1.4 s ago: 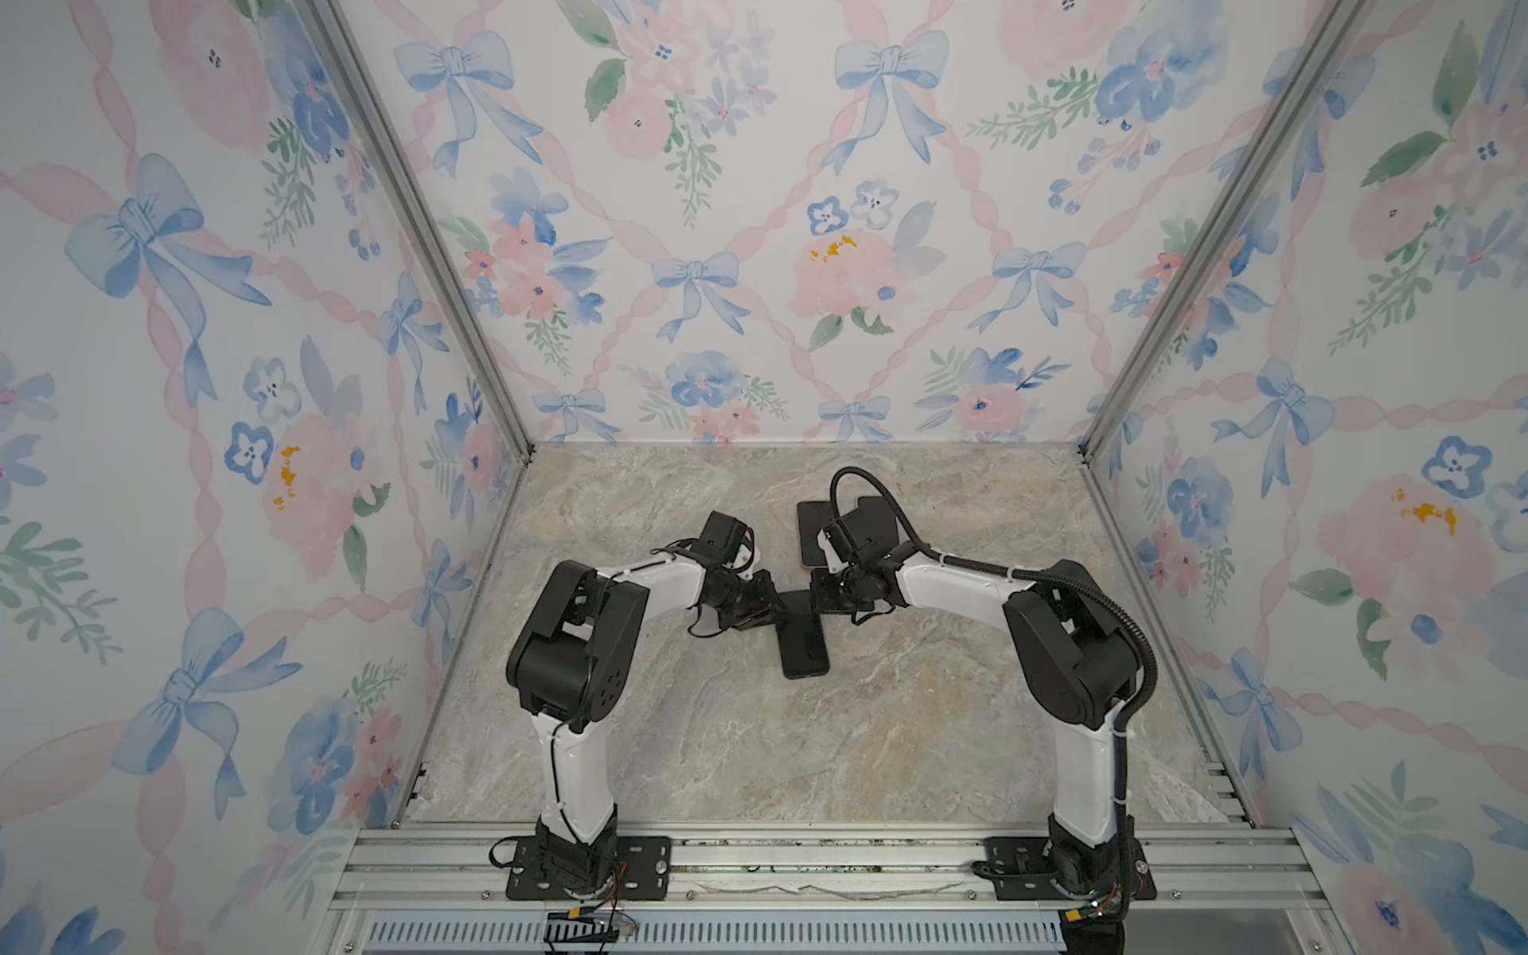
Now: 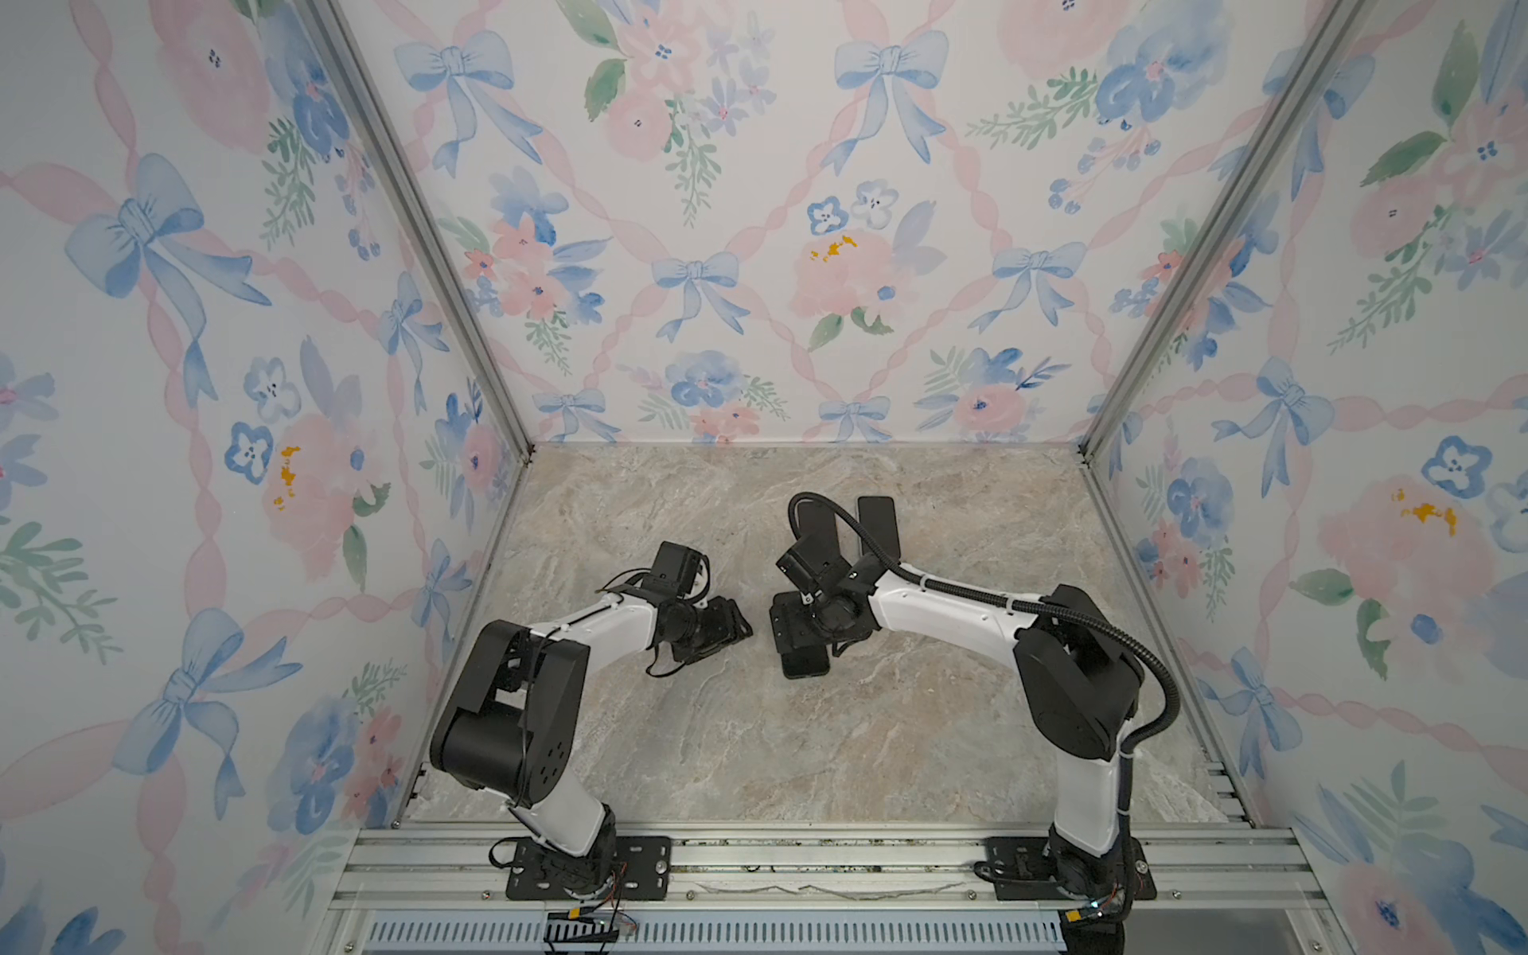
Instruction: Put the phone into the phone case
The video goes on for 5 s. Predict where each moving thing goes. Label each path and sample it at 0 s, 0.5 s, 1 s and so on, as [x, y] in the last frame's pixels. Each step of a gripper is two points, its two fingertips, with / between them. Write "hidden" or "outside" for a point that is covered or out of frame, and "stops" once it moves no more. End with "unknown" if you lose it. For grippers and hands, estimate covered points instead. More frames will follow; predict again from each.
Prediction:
black phone in case: [802, 633] [802, 633] [802, 633] [806, 633] [832, 596] [870, 567] [909, 541] [940, 522] stops
robot's left gripper: [720, 647]/[750, 633] [718, 649]/[755, 632] [713, 650]/[756, 627] [712, 650]/[756, 627] [729, 628]/[770, 605] [771, 571]/[810, 550] [781, 556]/[819, 534] stops
robot's right gripper: [777, 637]/[831, 627] [781, 647]/[835, 639] [780, 652]/[828, 644] [783, 650]/[825, 643] [805, 616]/[847, 609] [890, 550]/[933, 548] [920, 529]/[959, 529] stops

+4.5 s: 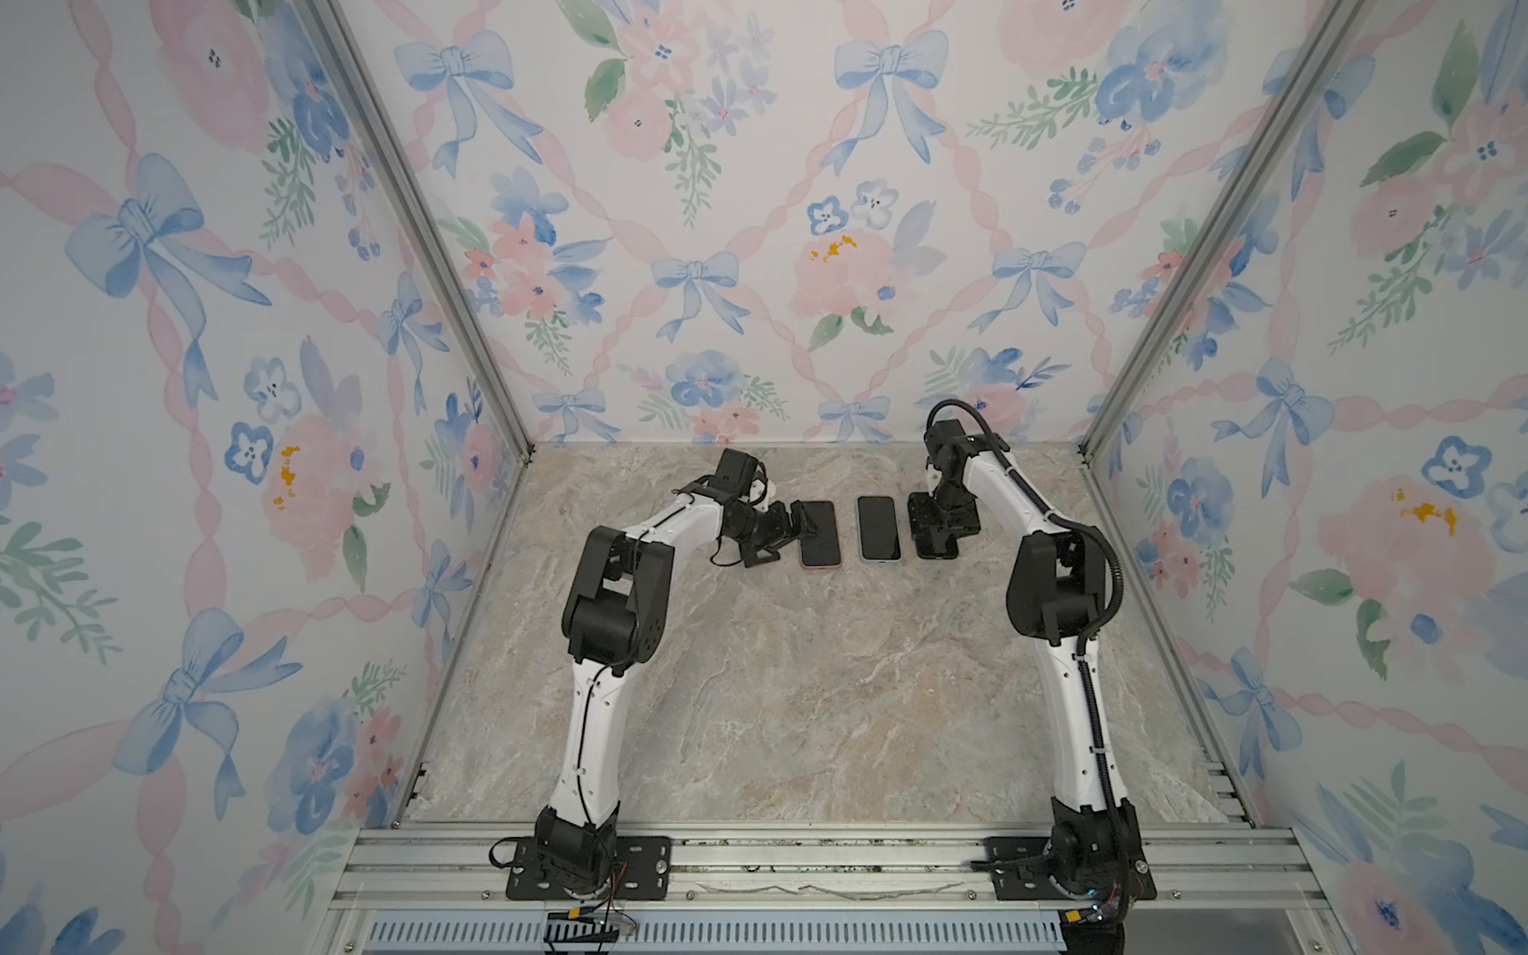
robot's left gripper: [781, 555]/[819, 533] [781, 555]/[818, 533] [781, 555]/[818, 533] [780, 555]/[818, 534] [766, 568]/[807, 549] [746, 590]/[793, 577] [694, 567]/[750, 563] [620, 601]/[681, 607] [600, 574]/[658, 577] stops
robot's right gripper: [917, 536]/[953, 535] [917, 537]/[954, 535] [919, 538]/[956, 537] [916, 540]/[963, 537] [922, 519]/[972, 513] [952, 542]/[1008, 539] [977, 540]/[1041, 541] [971, 565]/[1032, 560] [982, 582]/[1039, 581] stops

